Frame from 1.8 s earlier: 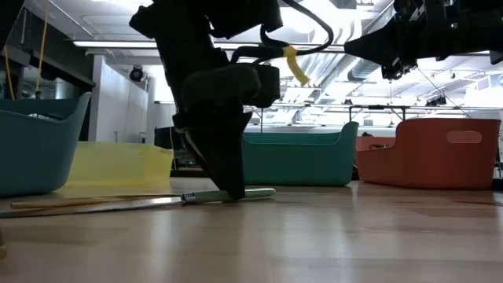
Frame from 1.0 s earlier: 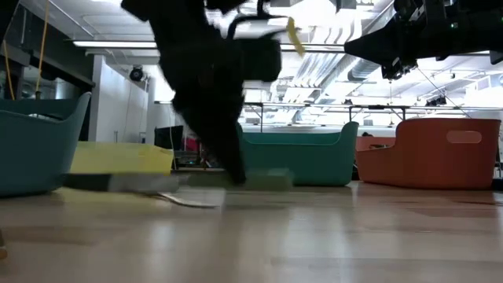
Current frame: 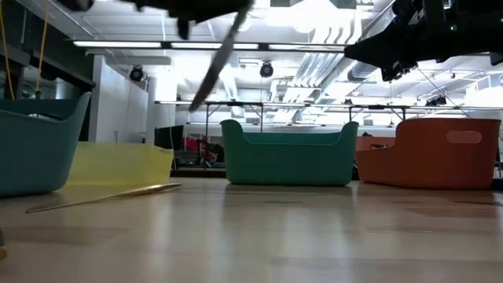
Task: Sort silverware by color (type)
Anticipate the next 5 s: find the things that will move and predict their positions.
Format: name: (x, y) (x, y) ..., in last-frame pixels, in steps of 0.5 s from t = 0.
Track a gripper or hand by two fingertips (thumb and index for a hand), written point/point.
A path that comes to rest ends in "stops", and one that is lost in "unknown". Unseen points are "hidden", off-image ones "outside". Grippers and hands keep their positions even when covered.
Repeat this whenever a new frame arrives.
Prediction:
silver knife with pale green handle: (223, 50) (200, 46) (178, 41) (178, 41) (178, 44) (176, 49) (163, 42) (130, 35) (132, 63) (134, 90) (131, 94)
robot's left gripper: (246, 3)/(246, 2) (184, 1)/(184, 1) outside outside outside (183, 8)/(183, 8) (176, 10)/(176, 10) (145, 8)/(145, 8) (158, 68)/(158, 68) (157, 70)/(157, 70) (155, 74)/(155, 74)
robot's right gripper: (344, 52)/(344, 52) (325, 20)/(325, 20) (285, 13)/(285, 13) (286, 12)/(286, 12) (286, 13)/(286, 13) (286, 19)/(286, 19) (286, 29)/(286, 29) (286, 28)/(286, 28) (285, 34)/(285, 34) (286, 42)/(286, 42) (286, 42)/(286, 42)

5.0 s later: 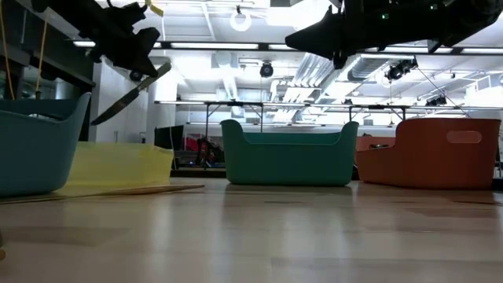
silver knife with pale green handle: (131, 94) (138, 81) (136, 73) (132, 77) (127, 82) hidden hidden hidden hidden hidden hidden
robot's left gripper: (155, 74)/(155, 74) (160, 66)/(160, 66) (162, 62)/(162, 62) (158, 69)/(158, 69) (153, 76)/(153, 76) (158, 98)/(158, 98) (142, 115)/(142, 115) (136, 148)/(136, 148) stops
robot's right gripper: (286, 42)/(286, 42) (286, 47)/(286, 47) (304, 82)/(304, 82) (316, 69)/(316, 69) (316, 70)/(316, 70) (317, 71)/(317, 71) stops

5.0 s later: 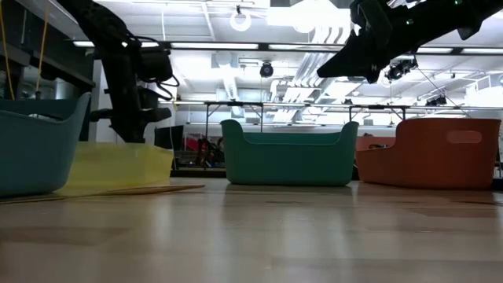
robot's left gripper: (137, 151)/(137, 151) (136, 151)/(136, 151) (133, 151)/(133, 151) (136, 156)/(136, 156) (138, 173)/(138, 173) (134, 173)/(139, 174) (134, 167)/(144, 169) (151, 129)/(162, 129) (174, 64)/(180, 56) (171, 23)/(165, 6) (170, 24)/(163, 8)
robot's right gripper: (318, 74)/(318, 74) (318, 74)/(318, 74) (318, 74)/(318, 74) (318, 74)/(318, 74) (318, 74)/(318, 74) (318, 74)/(318, 74) (318, 74)/(318, 74) (318, 74)/(318, 74) (317, 72)/(317, 72) (313, 62)/(313, 62) (308, 40)/(308, 40)

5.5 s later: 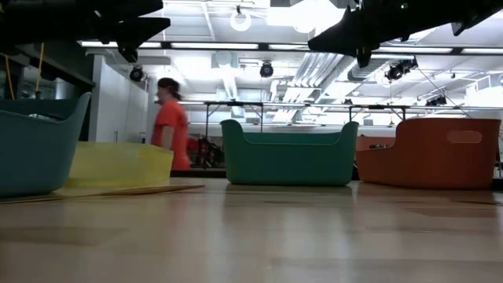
robot's right gripper: (309, 46)/(309, 46) (307, 34)/(307, 35) (307, 36)/(311, 54) (337, 5)/(339, 30) (439, 31)/(438, 55) outside outside outside outside outside outside

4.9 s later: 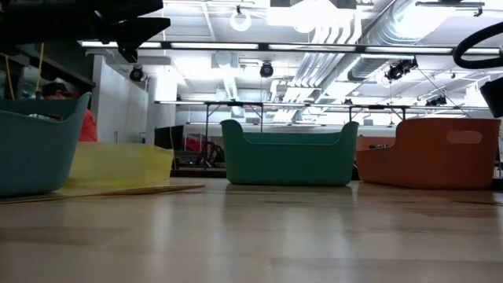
gold knife: (494, 204) (494, 203) (494, 203) (494, 203) (451, 164) (365, 171) (350, 182) (334, 193) (322, 202) stops
hand on the left: outside outside outside outside (113, 126)/(116, 129) (145, 101)/(149, 103) outside outside outside outside outside
hand on the right: outside outside outside (83, 132)/(81, 135) (126, 133)/(122, 136) (169, 134)/(166, 138) outside outside outside outside outside
robot's left gripper: (170, 20)/(163, 5) (170, 21)/(163, 5) (170, 21)/(163, 5) (170, 21)/(163, 5) (171, 27)/(167, 12) (171, 26)/(166, 10) (172, 29)/(168, 14) (172, 29)/(168, 14) (172, 30)/(168, 14) (172, 34)/(168, 18) (172, 43)/(168, 28)
robot's right gripper: outside outside outside outside outside (324, 83)/(324, 84) (306, 89)/(306, 89) (294, 64)/(294, 64) (296, 91)/(297, 112) (301, 185)/(307, 185) (308, 193)/(312, 193)

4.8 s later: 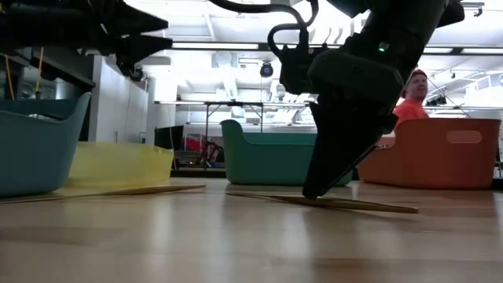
gold knife: (322, 202) (319, 201) (316, 200) (315, 200) (313, 200) (313, 200) (313, 200) (313, 201) (332, 200) (350, 200) (365, 199)
robot's right gripper: (309, 194)/(314, 194) (311, 194)/(313, 194) (312, 194)/(313, 194) (312, 194)/(313, 194) (307, 192)/(309, 192) (291, 186)/(294, 188) (296, 188)/(302, 191) (308, 211)/(310, 207) (323, 213)/(323, 213) (358, 186)/(358, 186) (363, 169)/(363, 169)

